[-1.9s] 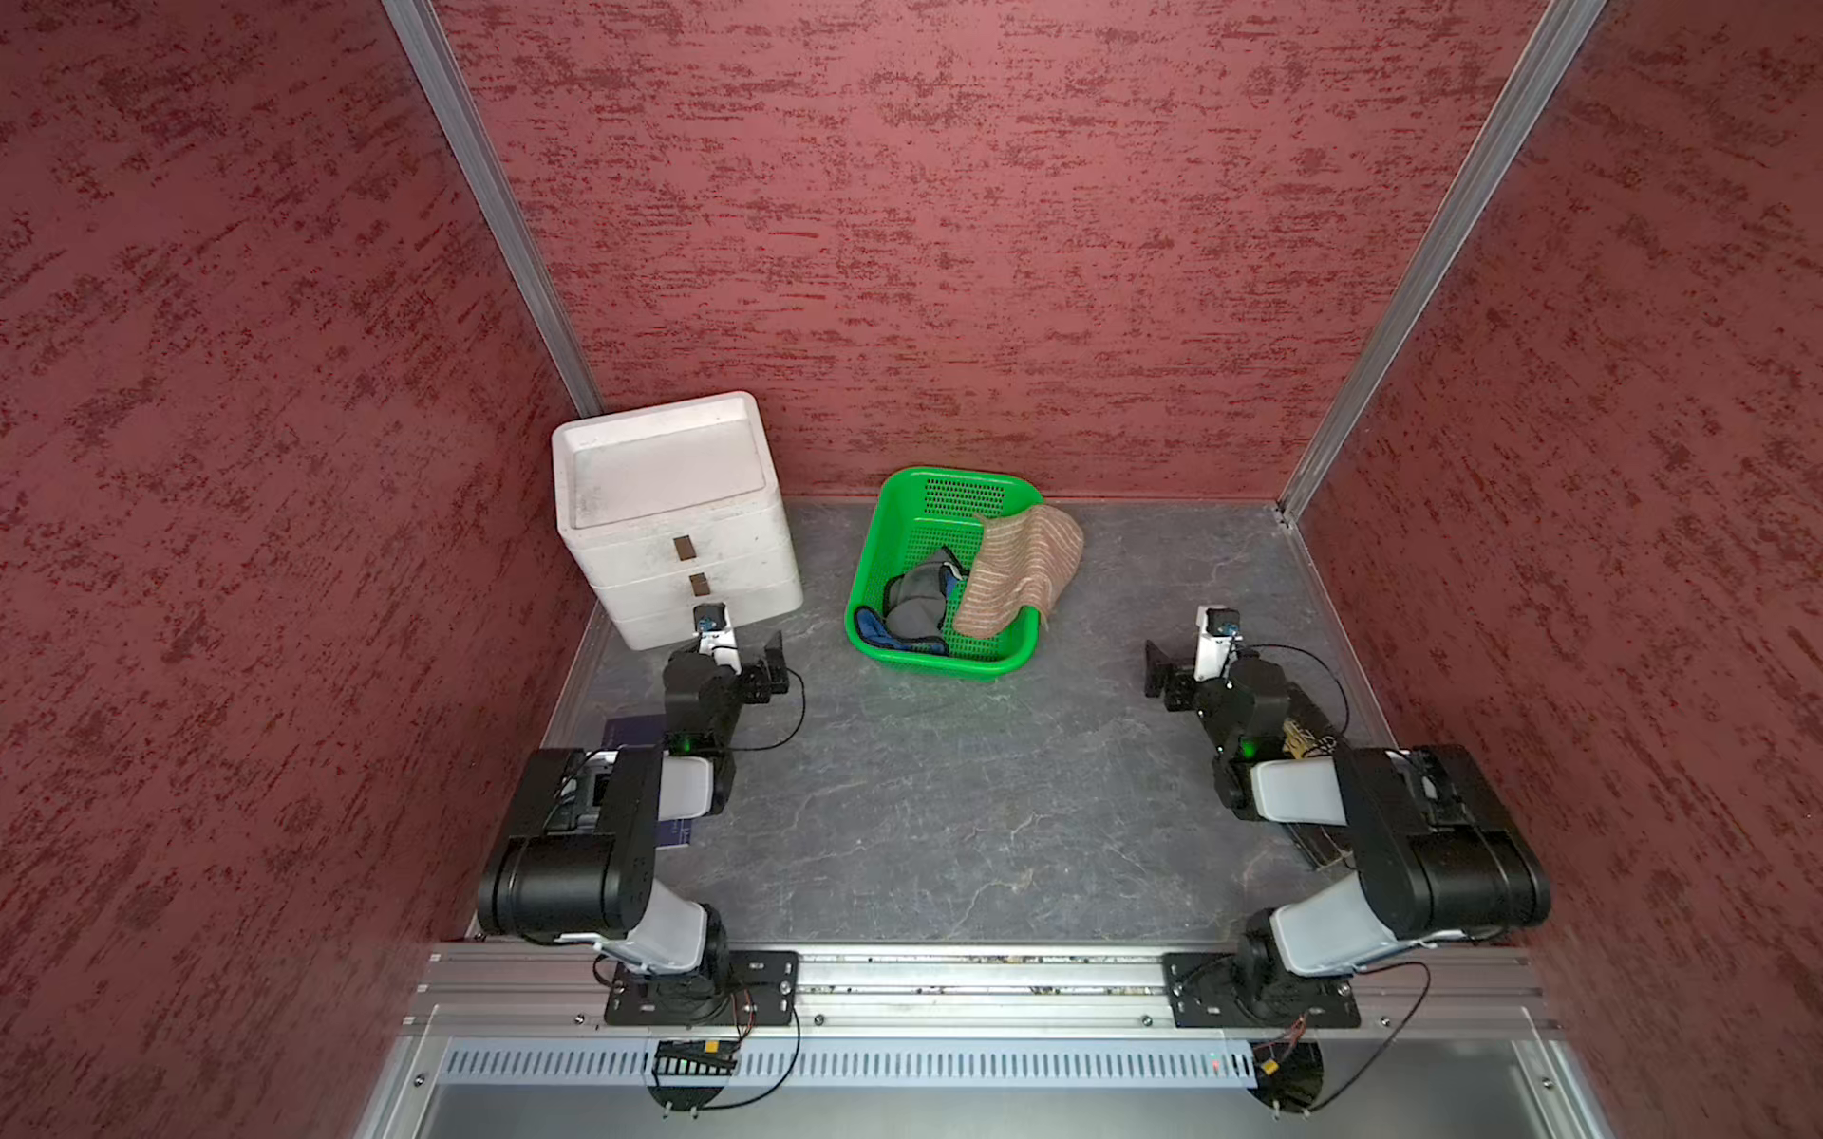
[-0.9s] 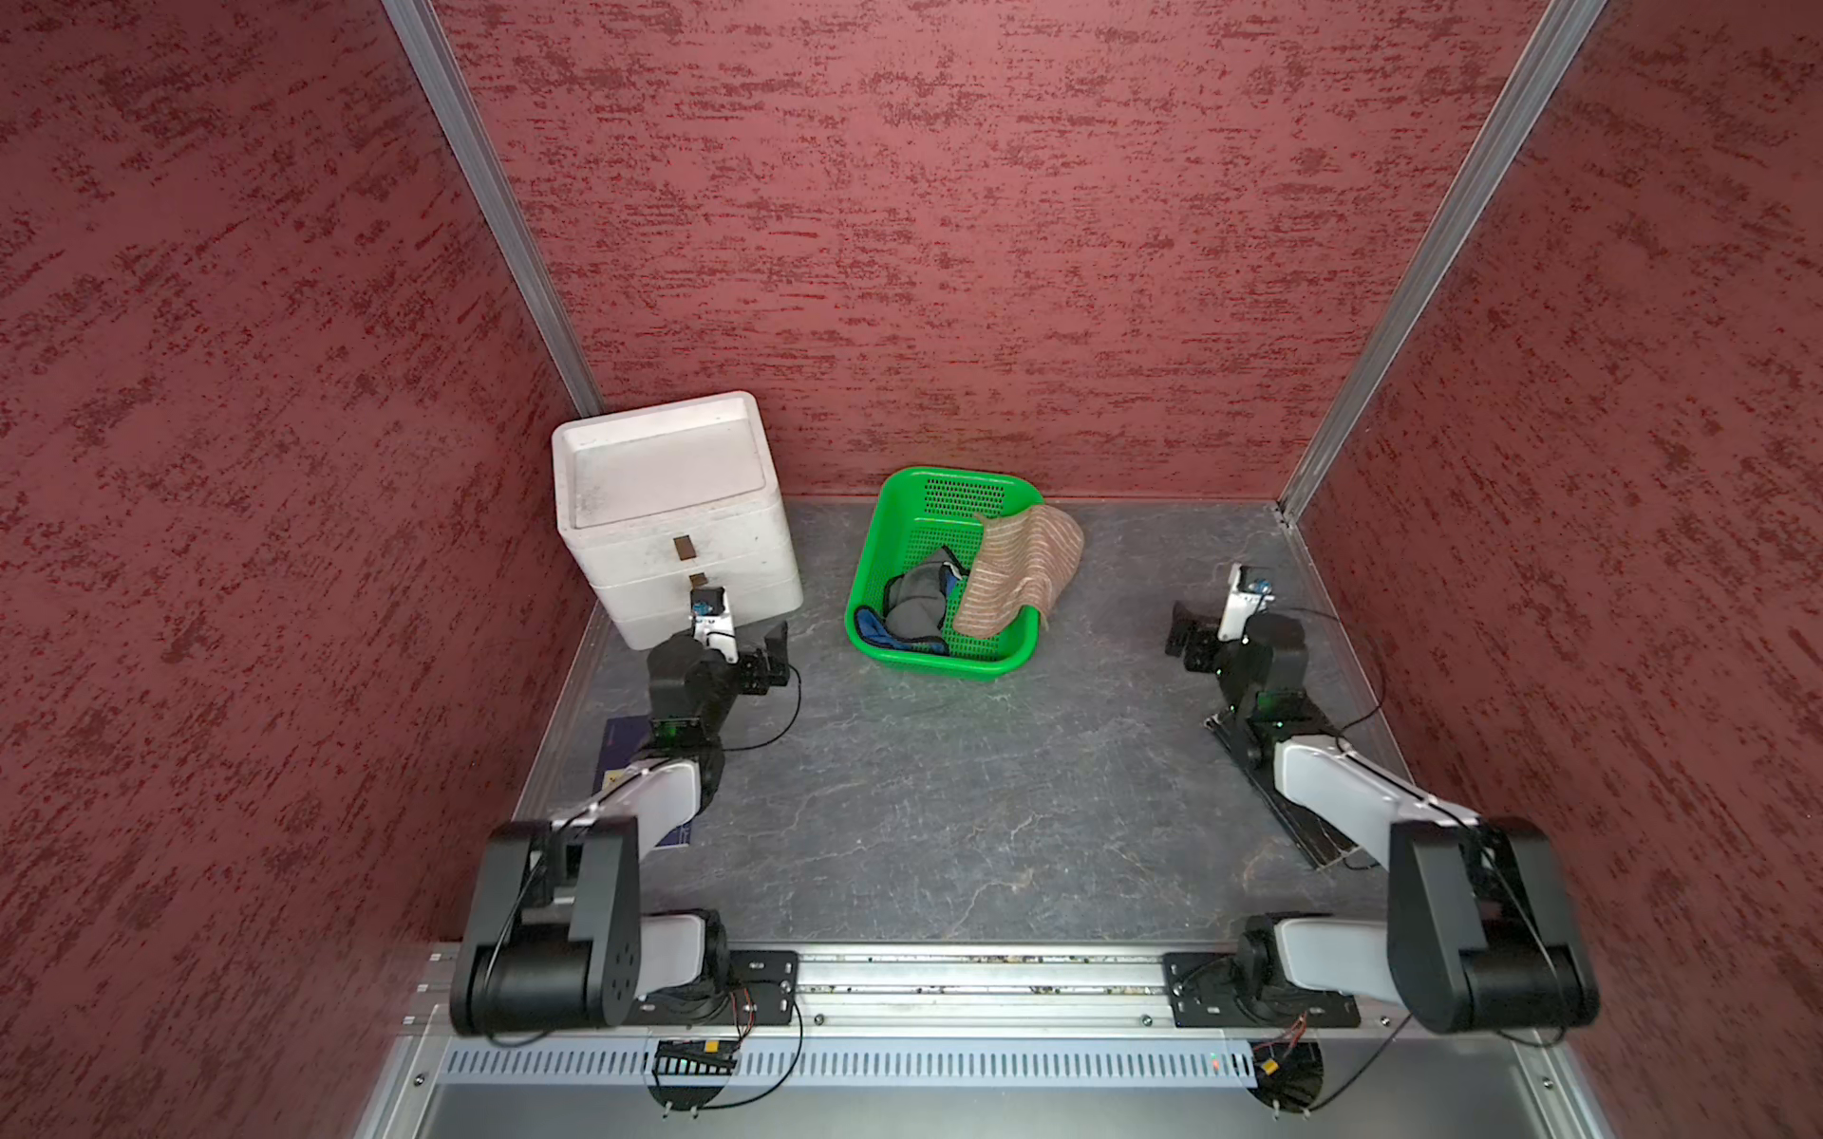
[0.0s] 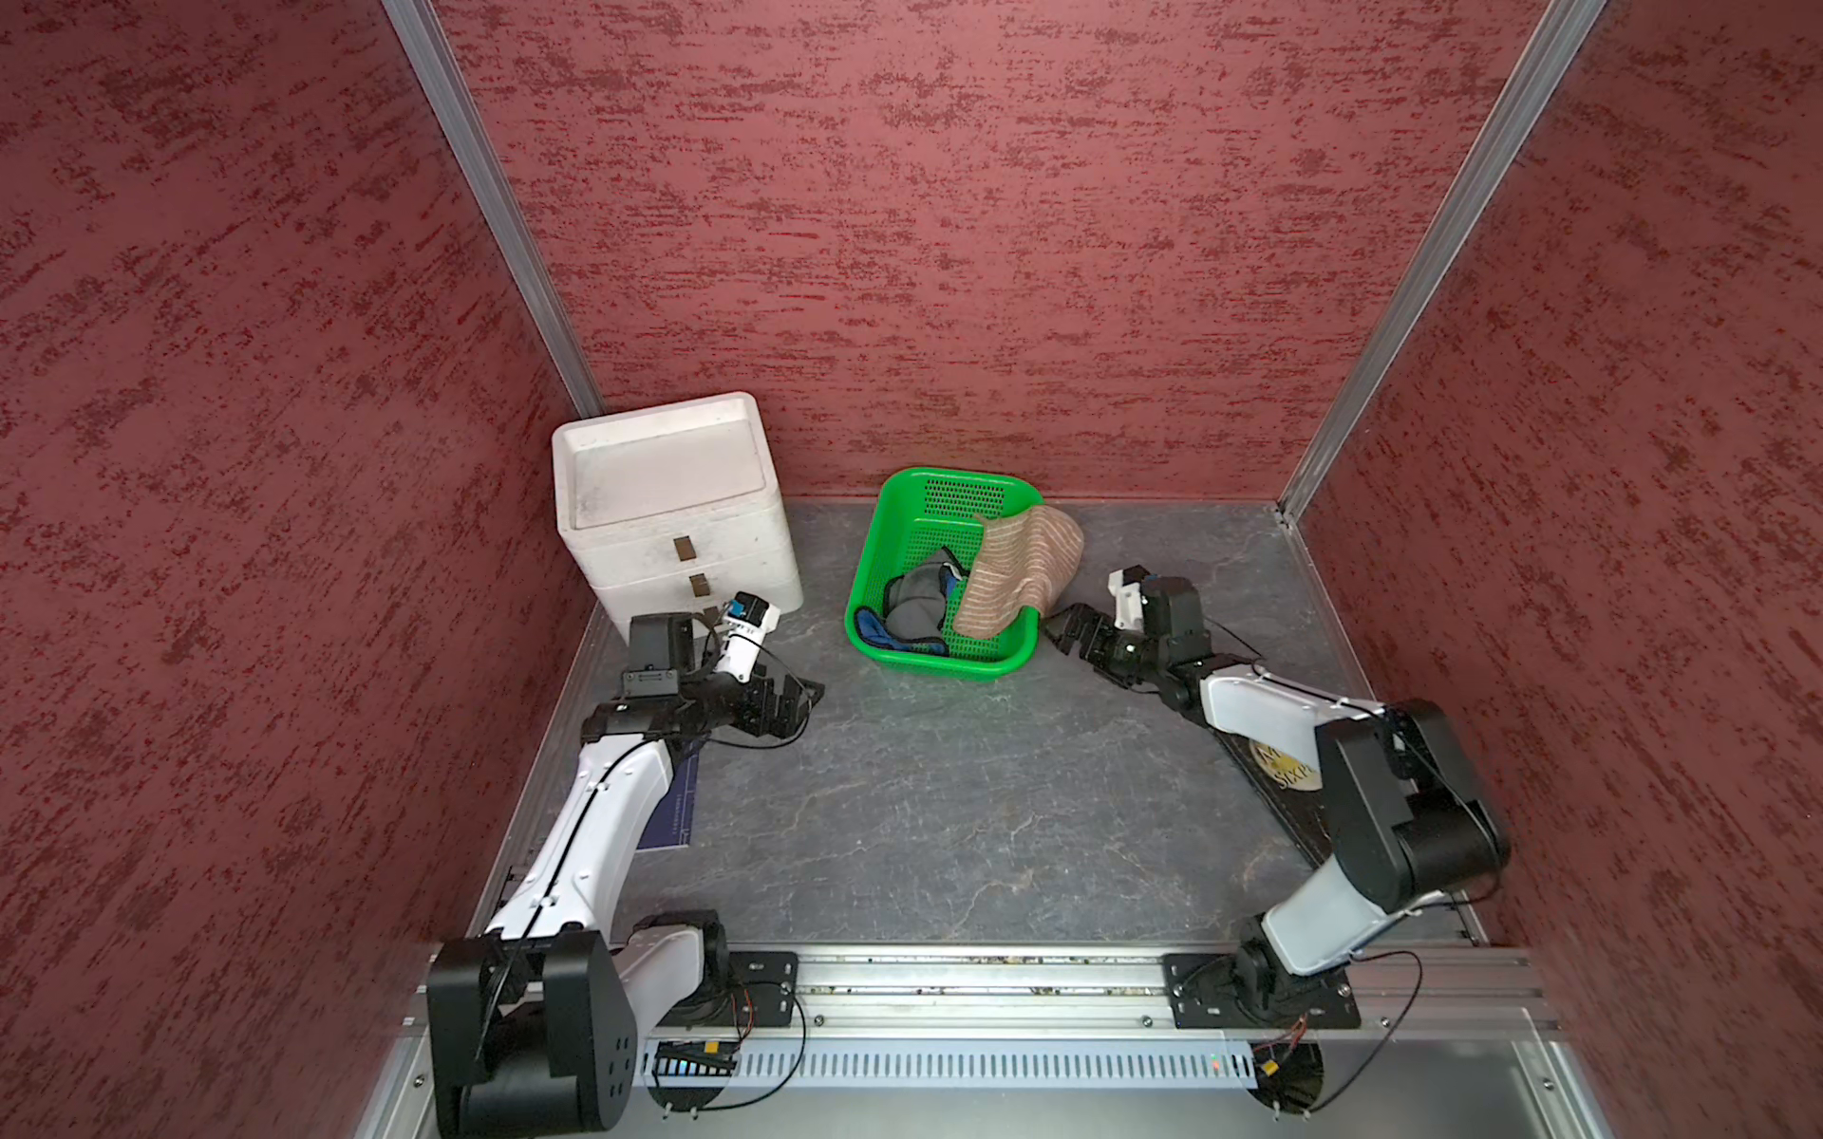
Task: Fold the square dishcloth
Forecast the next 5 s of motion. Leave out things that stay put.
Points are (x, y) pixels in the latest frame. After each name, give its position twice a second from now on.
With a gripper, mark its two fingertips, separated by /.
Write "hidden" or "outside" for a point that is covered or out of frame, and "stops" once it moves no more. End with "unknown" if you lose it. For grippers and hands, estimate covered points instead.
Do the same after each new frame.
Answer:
brown striped dishcloth: (1020, 567) (1020, 567) (1014, 564) (1014, 562) (1000, 617) (976, 710) (980, 822) (946, 818) (932, 778) (939, 800) (949, 841)
robot's left gripper: (764, 669)/(821, 689) (765, 677)/(821, 701) (766, 683)/(822, 707) (769, 688)/(824, 713) (769, 687)/(824, 713) (796, 694)/(844, 733) (862, 695)/(901, 740) (848, 664)/(889, 727) (897, 823)/(903, 891) (910, 820)/(910, 823) (870, 894)/(865, 941)
robot's right gripper: (1043, 621)/(1083, 646) (1025, 608)/(1045, 631) (1031, 594)/(1041, 605) (1051, 597)/(1053, 598) (1059, 561)/(1061, 562) (1015, 680)/(1017, 678) (1008, 777)/(1010, 775) (977, 780)/(979, 779) (962, 734)/(963, 733) (986, 769)/(990, 768) (1012, 839)/(1062, 822)

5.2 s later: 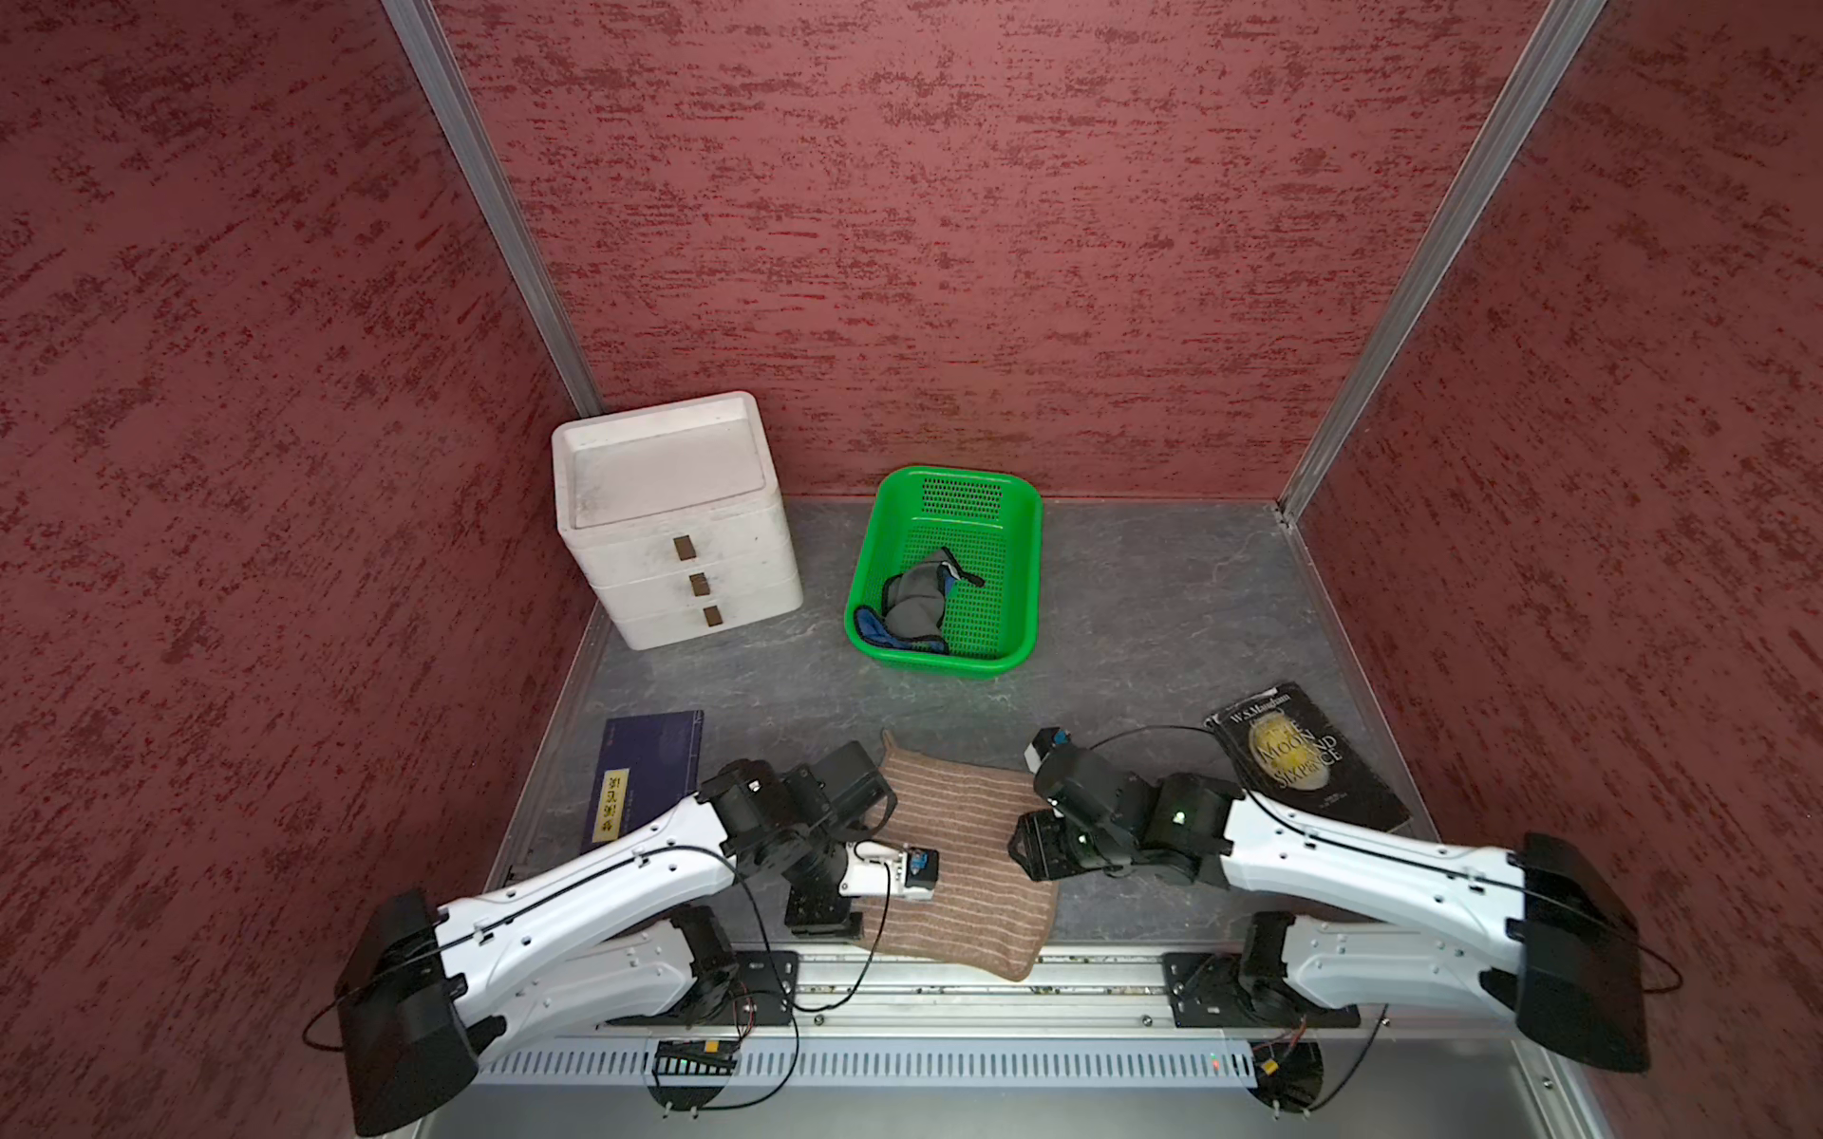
brown striped dishcloth: (954, 860) (949, 858) (940, 829) (938, 810) (940, 804) (940, 803) (943, 804) (946, 806) (946, 804) stops
robot's left gripper: (865, 880)/(857, 936) (898, 805)/(901, 849) (883, 734)/(893, 771) (852, 825)/(849, 881) (834, 890)/(825, 933) (840, 886)/(830, 927) (839, 891)/(839, 893) (845, 870)/(839, 895) (858, 883)/(850, 913) (854, 883)/(854, 885) (835, 854)/(835, 856)
robot's right gripper: (1010, 851)/(1046, 842) (1011, 802)/(1016, 802) (975, 751)/(1012, 744) (1010, 897)/(1051, 856) (1001, 936)/(1029, 890) (985, 932)/(1005, 895) (1005, 903)/(1006, 902) (1008, 899)/(1008, 898) (1010, 892)/(1010, 892) (1019, 885)/(1019, 885) (1009, 868)/(1009, 867)

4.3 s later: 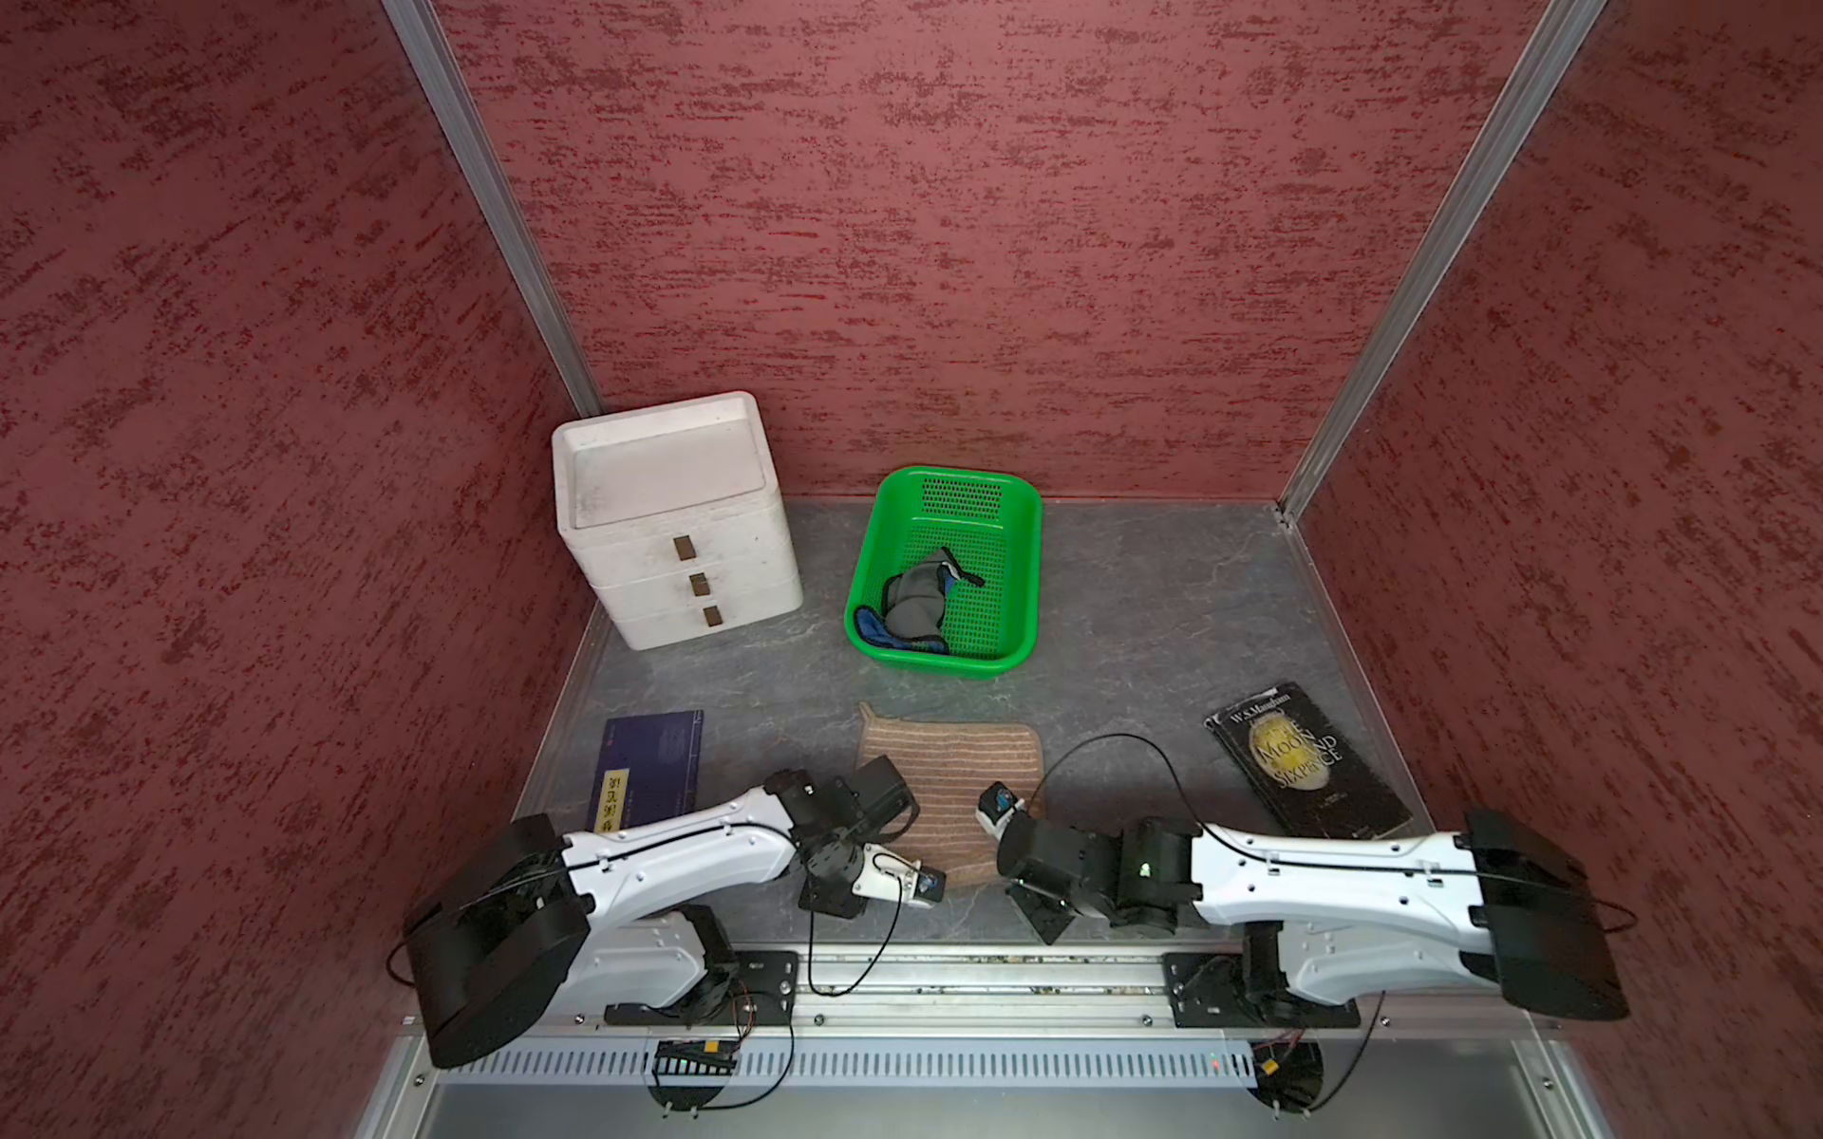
brown striped dishcloth: (946, 803) (937, 799) (929, 796) (927, 788) (927, 776) (926, 769) (928, 765) (933, 762) (937, 780) (946, 790) (955, 800)
robot's left gripper: (861, 886)/(859, 895) (843, 878)/(843, 880) (851, 807)/(851, 809) (854, 761)/(854, 762) (844, 755)/(845, 757) (839, 744)/(840, 750) (837, 705)/(847, 738) (847, 756)/(852, 788) (857, 726)/(862, 758) (896, 711)/(900, 745) (902, 806)/(897, 850)
robot's right gripper: (1017, 884)/(1018, 884) (1020, 890)/(1020, 890) (1002, 837)/(1002, 837) (1002, 793)/(1002, 793) (984, 764)/(984, 764) (983, 751)/(989, 748) (982, 731)/(1012, 714) (981, 755)/(983, 754) (983, 812)/(983, 812) (978, 863)/(979, 862) (921, 784)/(921, 783)

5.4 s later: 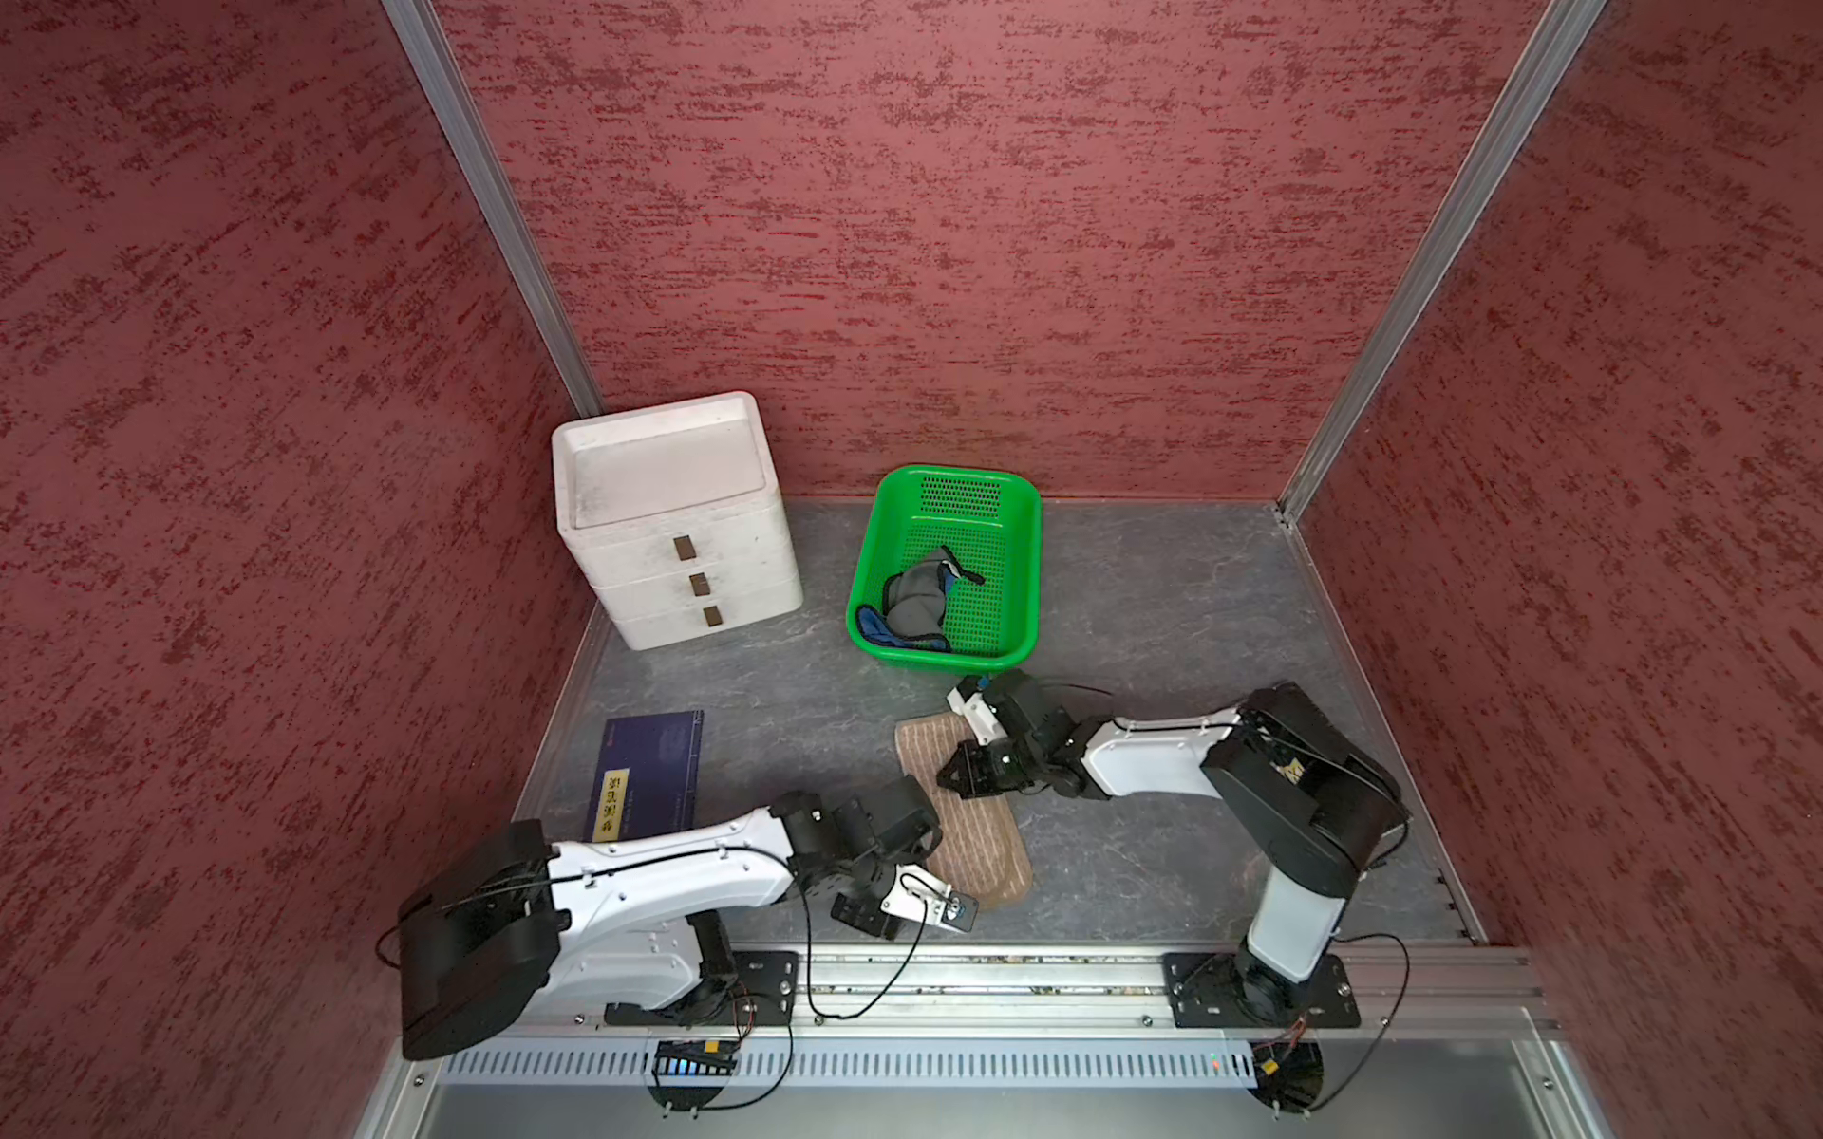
brown striped dishcloth: (963, 806) (964, 807) (966, 809) (966, 833) (959, 851) (957, 837) (966, 829) (980, 789) (984, 782) stops
robot's left gripper: (917, 877)/(901, 922) (944, 883)/(925, 923) (954, 886)/(939, 913) (909, 898)/(907, 902) (903, 891)/(902, 894) (919, 849)/(918, 852) (935, 799)/(935, 802) (962, 736)/(963, 739) (987, 715)/(990, 725) (980, 690)/(993, 726) (862, 646)/(890, 688)
robot's right gripper: (940, 779)/(940, 779) (944, 779)/(945, 779) (945, 778)/(946, 778) (966, 782)/(967, 782) (944, 843)/(945, 843) (951, 813)/(951, 813) (994, 774)/(994, 774) (1028, 787)/(1028, 787) (1027, 799)/(1028, 799) (1063, 777)/(1064, 778) (972, 778)/(972, 778)

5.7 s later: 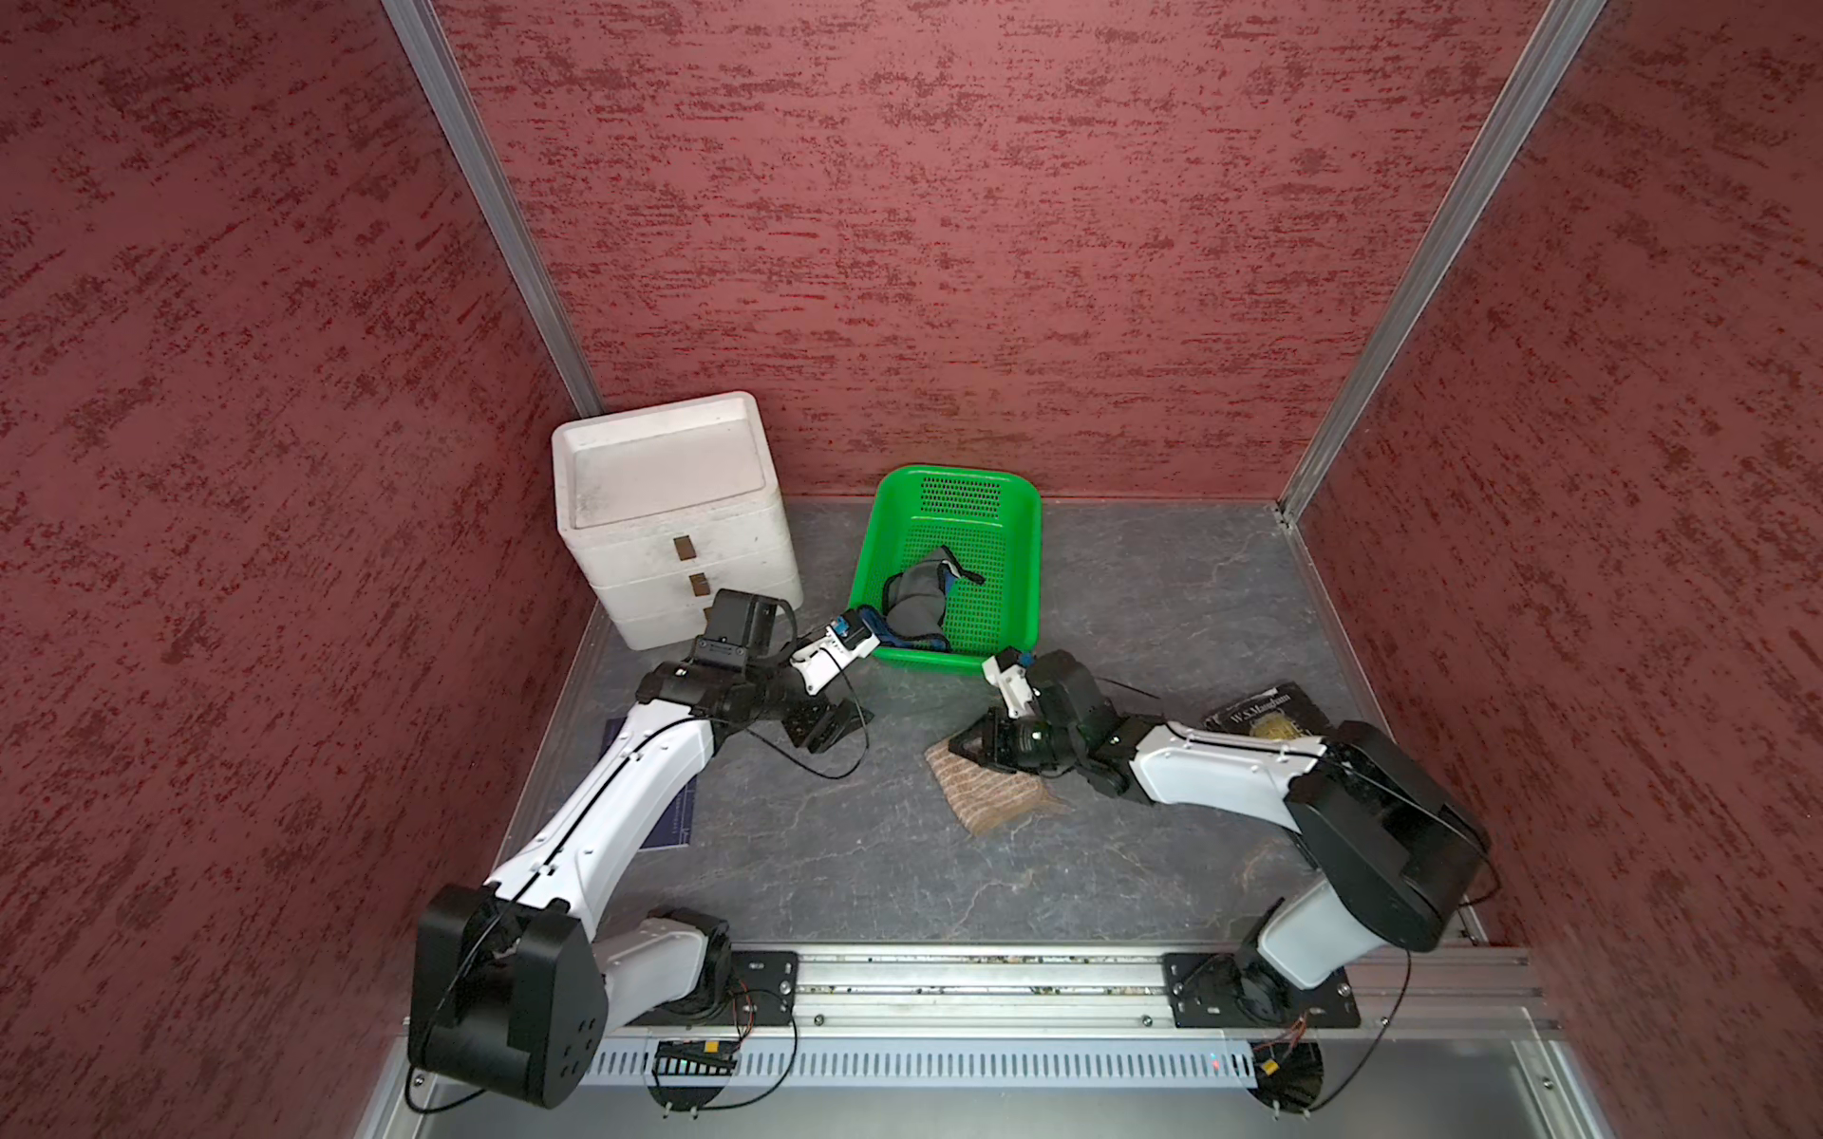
brown striped dishcloth: (988, 780) (1002, 770) (1015, 759) (1050, 747) (1101, 734) (1142, 723) stops
grey and blue dishcloth: (914, 604) (914, 604) (914, 604) (915, 604) (916, 604) (925, 616) (952, 672) (939, 700) (926, 730) (913, 761) (905, 789)
robot's left gripper: (841, 673)/(869, 717) (839, 675)/(867, 719) (875, 598)/(904, 640) (867, 605)/(888, 639) (871, 616)/(872, 616) (914, 576)/(914, 577) (917, 620)/(918, 622) (901, 680)/(902, 682) (872, 740)/(872, 742) (870, 750)/(870, 752) (850, 742)/(855, 756)
robot's right gripper: (951, 745)/(952, 745) (969, 751)/(974, 753) (984, 795)/(989, 796) (1081, 721)/(1082, 721) (1118, 722)/(1119, 723) (1105, 722)/(1114, 726) (1007, 773)/(1056, 740) (889, 822)/(946, 758) (890, 759)/(920, 739) (942, 744)/(942, 744) (989, 741)/(989, 741)

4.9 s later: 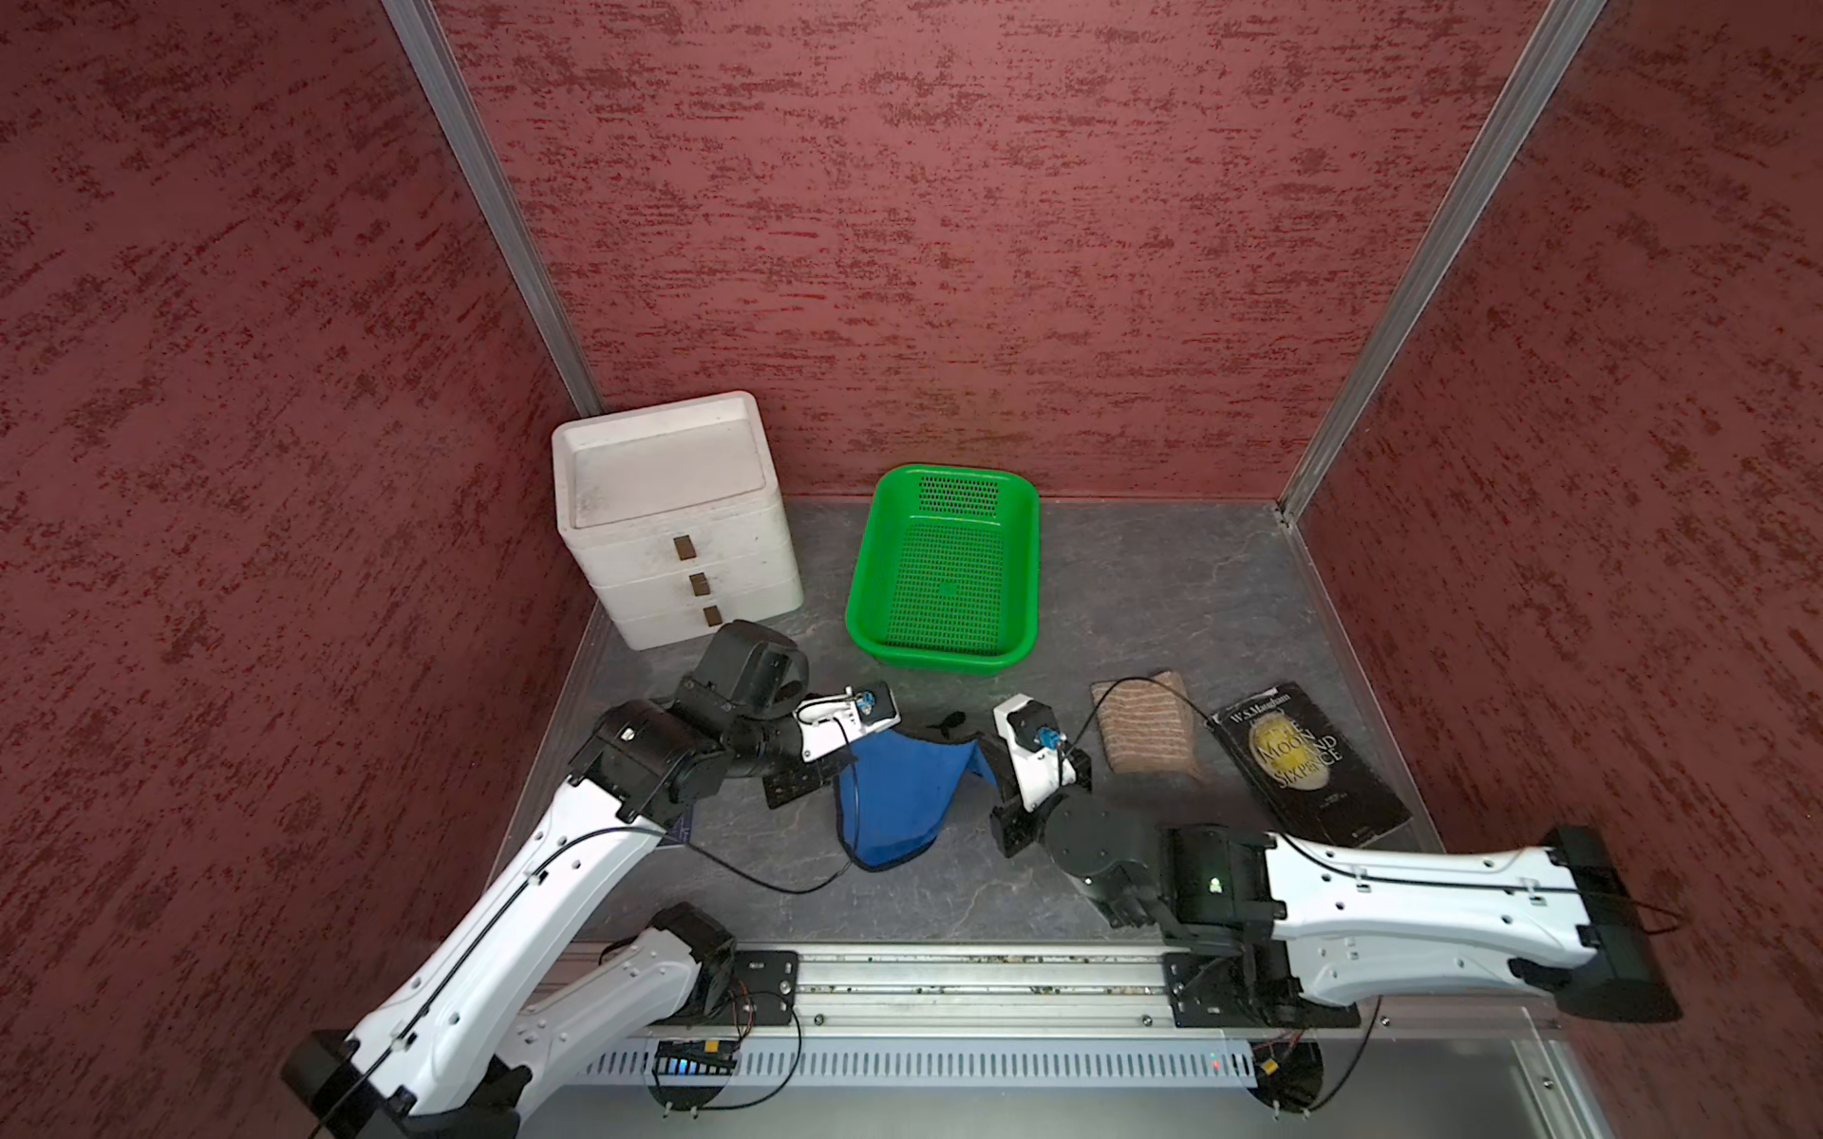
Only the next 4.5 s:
grey and blue dishcloth: (903, 786) (914, 804) (929, 824) (942, 841) (947, 846) (947, 811) (945, 753) (944, 695) (913, 813) (894, 865)
robot's left gripper: (844, 730)/(851, 759) (879, 722)/(894, 786) (935, 762)/(921, 830) (966, 753)/(956, 810) (988, 765)/(988, 797) (989, 800)/(989, 800) (917, 729)/(917, 730) (859, 577)/(860, 578) (812, 847)/(812, 849) (814, 767)/(818, 827)
robot's right gripper: (983, 741)/(984, 741) (995, 749)/(995, 749) (987, 832)/(988, 832) (1009, 873)/(1009, 872) (1028, 873)/(1028, 872) (1038, 863)/(1038, 863) (1062, 810)/(1063, 810) (1053, 621)/(1054, 621) (1006, 872)/(1020, 859) (986, 796)/(1001, 790)

